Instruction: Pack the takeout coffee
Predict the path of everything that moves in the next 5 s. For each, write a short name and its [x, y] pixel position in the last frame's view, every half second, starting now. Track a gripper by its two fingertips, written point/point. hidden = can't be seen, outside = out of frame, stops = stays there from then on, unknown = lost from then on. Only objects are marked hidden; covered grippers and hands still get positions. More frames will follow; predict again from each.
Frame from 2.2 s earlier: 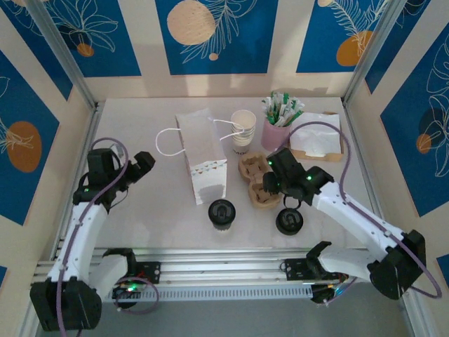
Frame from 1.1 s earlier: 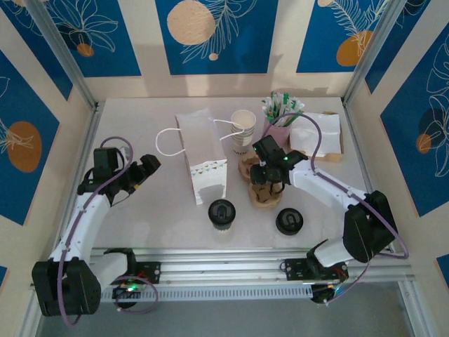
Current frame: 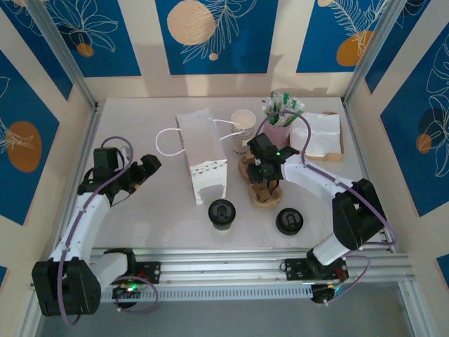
brown pulp cup carrier: [260, 179] [265, 177] [271, 174] [277, 172] [285, 141] [232, 124] [198, 117] [193, 123] [195, 126] [197, 128] [199, 132]
robot's right gripper: [254, 176]/[265, 174] [256, 176]/[264, 174] [259, 173]/[267, 172] [272, 169]/[281, 168] [278, 138]/[288, 137] [224, 114]/[234, 111] [189, 120]/[199, 117] [188, 121]/[198, 119] [190, 124]/[200, 122] [193, 126]/[203, 124] [194, 134]/[203, 131]

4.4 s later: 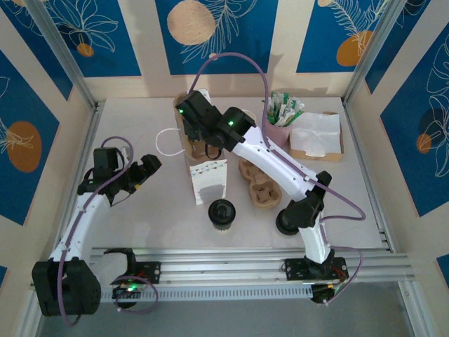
brown pulp cup carrier: [196, 127] [198, 131] [201, 136] [203, 139] [204, 140] [205, 139] [204, 138] [205, 138] [207, 141] stops
robot's left gripper: [144, 178]/[159, 164] [144, 178]/[159, 164] [144, 178]/[159, 164] [144, 179]/[159, 164] [144, 179]/[159, 164] [144, 179]/[159, 164] [144, 179]/[159, 164] [144, 179]/[159, 164] [144, 178]/[159, 164] [144, 178]/[159, 164] [135, 166]/[152, 153]
robot's right gripper: [193, 125]/[202, 123] [194, 131]/[203, 129] [196, 135]/[204, 133] [198, 136]/[207, 133] [201, 137]/[210, 134] [201, 137]/[209, 135] [200, 137]/[209, 135] [201, 135]/[209, 134] [204, 140]/[212, 138] [204, 144]/[212, 142] [203, 145]/[211, 143]

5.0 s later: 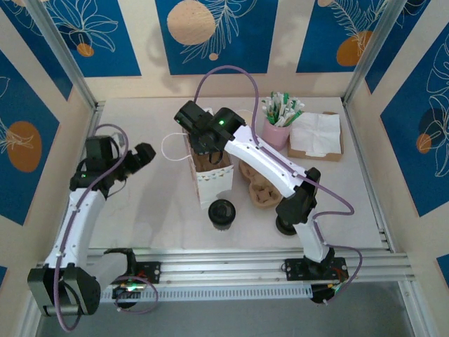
brown pulp cup carrier: [207, 145] [207, 146] [208, 147] [208, 147] [208, 147] [208, 147] [208, 148] [209, 150] [209, 153] [209, 159] [210, 167]
robot's left gripper: [135, 165]/[152, 152] [137, 131]/[153, 120] [168, 122]/[181, 117] [171, 126]/[187, 123] [170, 125]/[186, 121] [170, 126]/[185, 120] [172, 127]/[186, 120] [169, 128]/[185, 120] [168, 128]/[183, 120] [162, 126]/[178, 118] [150, 123]/[168, 116]
robot's right gripper: [203, 145]/[211, 143] [203, 149]/[211, 147] [204, 152]/[211, 150] [204, 152]/[211, 150] [204, 154]/[211, 152] [204, 154]/[211, 152] [205, 155]/[211, 153] [206, 157]/[213, 154] [205, 160]/[211, 158] [205, 164]/[212, 161] [205, 171]/[212, 169]

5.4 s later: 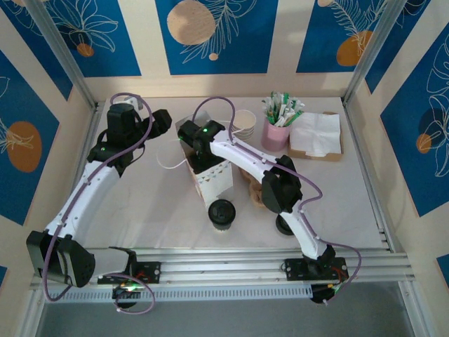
robot's left gripper: [148, 123]/[167, 115] [147, 124]/[166, 116] [147, 126]/[166, 118] [147, 127]/[166, 119] [149, 126]/[165, 121] [140, 155]/[156, 152] [135, 161]/[150, 158] [138, 161]/[152, 158] [137, 164]/[151, 160] [140, 165]/[154, 160] [140, 165]/[156, 160]
robot's right gripper: [204, 172]/[212, 169] [196, 163]/[211, 159] [191, 147]/[209, 142] [190, 143]/[211, 134] [205, 182]/[224, 168] [222, 192]/[236, 184] [222, 183]/[232, 180] [216, 172]/[226, 170] [214, 174]/[225, 171] [215, 183]/[227, 179] [217, 192]/[232, 186]

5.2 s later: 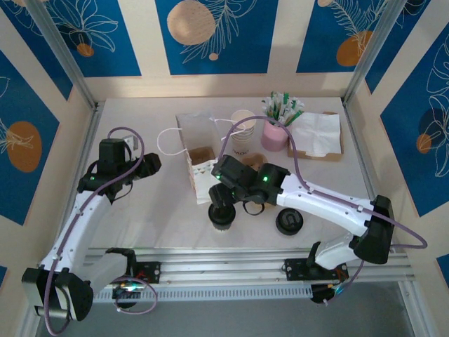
robot's right gripper: [216, 195]/[233, 187] [211, 208]/[232, 197] [210, 215]/[232, 206] [210, 213]/[233, 207] [209, 215]/[231, 208] [210, 214]/[233, 207] [210, 215]/[232, 209] [210, 215]/[231, 208] [210, 213]/[231, 207] [211, 213]/[229, 208] [217, 213]/[235, 205]

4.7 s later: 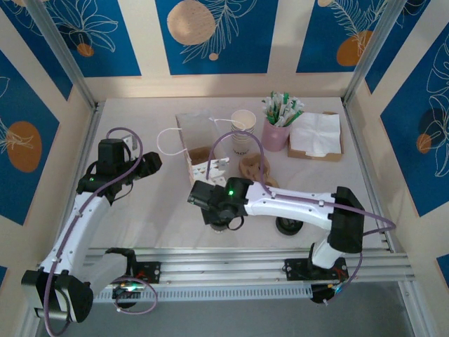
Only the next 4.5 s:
coffee cup with black lid: [219, 216] [227, 209] [222, 180] [215, 155] [208, 131] [204, 140] [202, 147] [204, 149] [207, 150] [211, 150]
robot's left gripper: [142, 165]/[157, 159] [142, 165]/[158, 159] [143, 166]/[158, 160] [143, 166]/[158, 160] [140, 168]/[156, 160] [145, 155]/[155, 144] [162, 136]/[169, 127] [176, 137]/[183, 128] [177, 145]/[183, 137] [176, 152]/[182, 144]
robot's right gripper: [211, 214]/[229, 208] [221, 209]/[239, 200] [219, 182]/[237, 171] [212, 143]/[232, 132] [203, 132]/[221, 123] [197, 144]/[215, 134] [196, 149]/[213, 140] [196, 152]/[213, 144] [203, 154]/[219, 146] [207, 155]/[223, 147]

